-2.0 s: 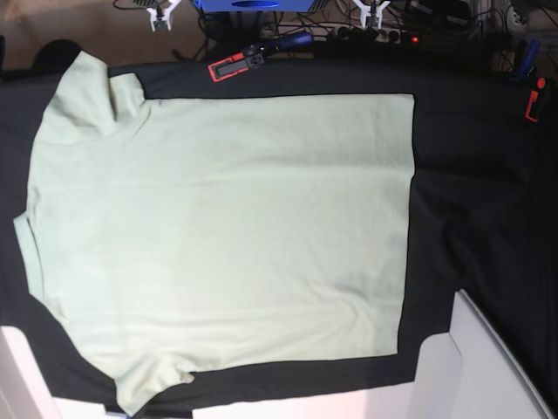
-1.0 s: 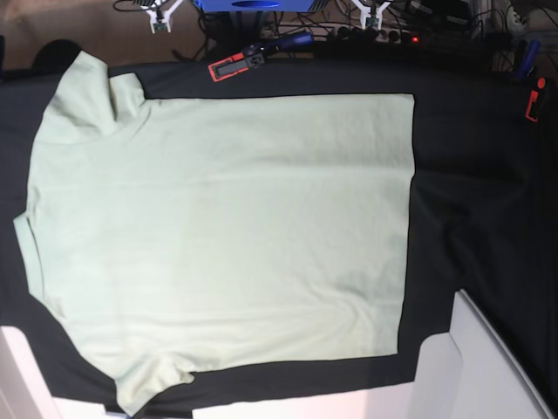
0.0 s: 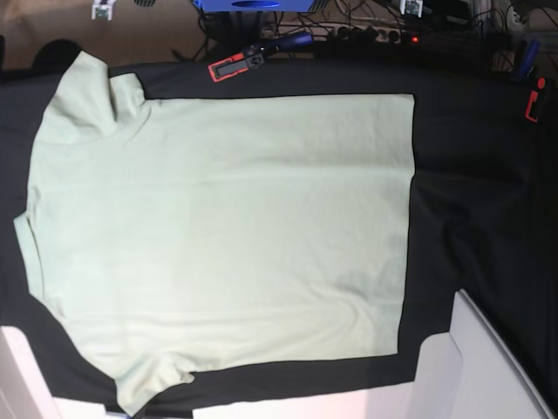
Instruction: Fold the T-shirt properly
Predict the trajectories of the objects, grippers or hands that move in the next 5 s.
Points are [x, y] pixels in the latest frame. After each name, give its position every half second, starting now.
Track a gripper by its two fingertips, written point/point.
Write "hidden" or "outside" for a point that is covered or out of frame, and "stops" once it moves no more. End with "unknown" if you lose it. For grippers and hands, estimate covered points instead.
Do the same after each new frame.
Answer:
robot's left gripper: outside [457, 36]/[457, 36] [471, 93]/[471, 93] [470, 102]/[470, 102] [469, 101]/[469, 101] [468, 101]/[468, 101] [468, 102]/[468, 102] [480, 100]/[455, 104] [457, 86]/[426, 94] [420, 107]/[387, 111] [418, 104]/[386, 109]
robot's right gripper: outside [85, 13]/[85, 13] [87, 107]/[87, 107] [68, 115]/[40, 106] [62, 96]/[41, 82] [82, 102]/[61, 89] [98, 93]/[76, 83] [101, 81]/[101, 81] [102, 82]/[101, 82] stops

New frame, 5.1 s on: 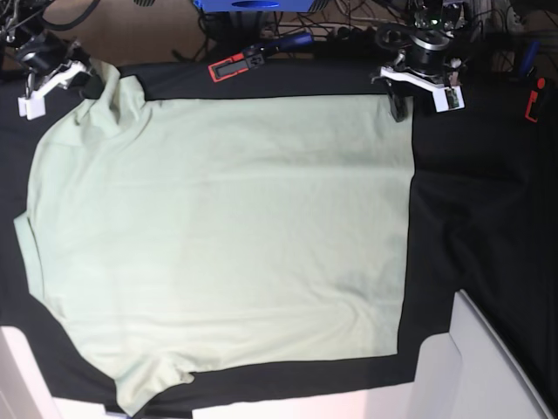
pale green T-shirt: [212, 227] [209, 225] [208, 223] [211, 223] [212, 226] [212, 234] [213, 245] [214, 253] [215, 256] [215, 259] [215, 262]
robot's left gripper: [416, 106]/[392, 109] [392, 108]/[391, 108] [390, 97]/[389, 97] [419, 107]/[417, 107] [430, 117]/[429, 117] [422, 135]/[421, 135] [429, 159]/[428, 159] [424, 182]/[423, 182] [421, 199]/[420, 199] [412, 221]/[411, 221] [393, 238]/[392, 238]
robot's right gripper: [101, 86]/[100, 85] [100, 87]/[99, 87] [86, 79]/[85, 79] [74, 95]/[73, 94] [65, 120]/[63, 120] [55, 135]/[53, 135] [43, 172]/[42, 172] [61, 191]/[60, 191] [66, 203]/[65, 203] [62, 221]/[61, 221] [63, 220]/[62, 220]

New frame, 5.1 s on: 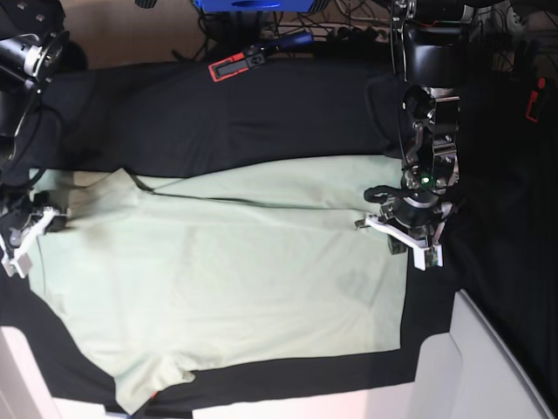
robot's left gripper: [393, 243]/[392, 244] [393, 251]/[392, 251] [395, 262]/[394, 263] [395, 253]/[394, 253] [419, 253]/[385, 260] [456, 207]/[454, 208] [455, 151]/[455, 151] stops
robot's right gripper: [63, 220]/[62, 220] [63, 220]/[62, 220] [76, 224]/[75, 224] [76, 238]/[74, 238] [69, 251]/[43, 244] [121, 196]/[92, 195] [128, 198]/[102, 194] [140, 198]/[115, 192] [130, 199]/[129, 199] [127, 235]/[126, 235] [147, 272]/[146, 272]

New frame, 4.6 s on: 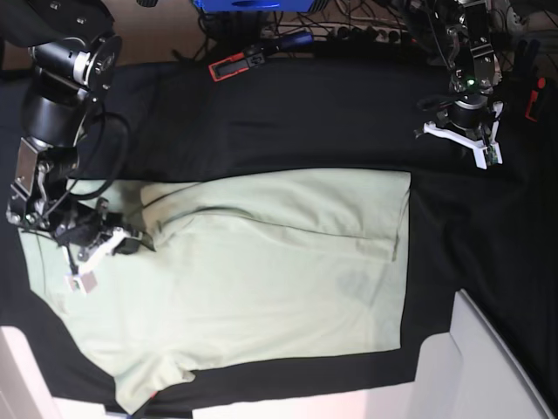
pale green T-shirt: [214, 268] [214, 269] [214, 269] [214, 269] [214, 269] [214, 269] [214, 269] [214, 269] [214, 269] [218, 261] [222, 251]
robot's left gripper: [454, 150]/[454, 150] [454, 150]/[454, 150] [448, 149]/[448, 149] [454, 145]/[442, 149] [455, 143]/[443, 147] [452, 149]/[416, 163] [428, 183]/[389, 196] [408, 174]/[371, 188] [397, 187]/[361, 202] [375, 184]/[374, 184] [384, 156]/[383, 156]
robot's right gripper: [135, 242]/[134, 242] [150, 274]/[149, 274] [71, 278]/[45, 263] [51, 198]/[38, 172] [64, 222]/[54, 196] [69, 200]/[68, 199] [69, 200]/[69, 199] [69, 200]/[68, 199] [69, 199]/[69, 199] [69, 199]/[68, 198] [65, 185]/[65, 185]

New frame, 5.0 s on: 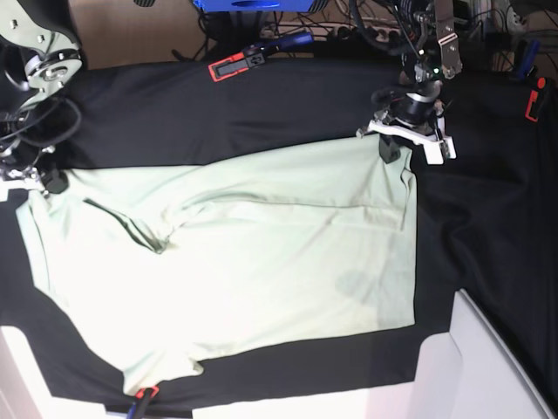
pale green T-shirt: [222, 251] [219, 225] [222, 207] [225, 199] [228, 191] [223, 185] stops
robot's left gripper: [384, 156]/[383, 156] [405, 131]/[404, 131] [408, 98]/[407, 98] [414, 89]/[413, 89] [408, 73]/[407, 74] [413, 85]/[412, 86] [424, 87]/[417, 90] [492, 90]/[463, 106] [509, 149]/[472, 156] [504, 172]/[466, 177] [487, 191]/[452, 199]
robot's right gripper: [65, 185]/[65, 185] [48, 158]/[48, 157] [51, 140]/[50, 140] [53, 137]/[52, 136] [58, 131]/[57, 130] [63, 107]/[62, 106] [69, 106]/[65, 102] [47, 113]/[29, 100] [50, 220]/[28, 217] [80, 257]/[61, 250] [69, 271]/[50, 265]

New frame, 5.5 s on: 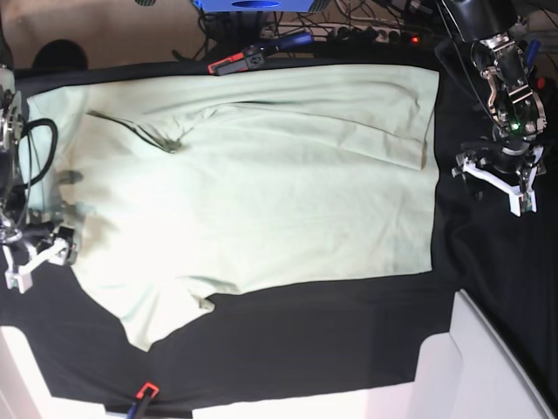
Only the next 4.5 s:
robot's left gripper: [507, 183]/[472, 191] [505, 185]/[470, 193] [504, 188]/[469, 196] [503, 200]/[467, 208] [475, 222]/[432, 238] [451, 223]/[410, 241] [422, 239]/[378, 251] [395, 242]/[384, 245] [401, 241]/[396, 242] [413, 234]/[408, 235]
robot's right gripper: [74, 257]/[49, 249] [93, 257]/[67, 250] [86, 256]/[61, 248] [80, 253]/[77, 252] [80, 253]/[79, 253] [80, 253]/[79, 252] [80, 253]/[80, 253] [80, 253]/[79, 253] [76, 269]/[75, 269] [71, 261]/[70, 261]

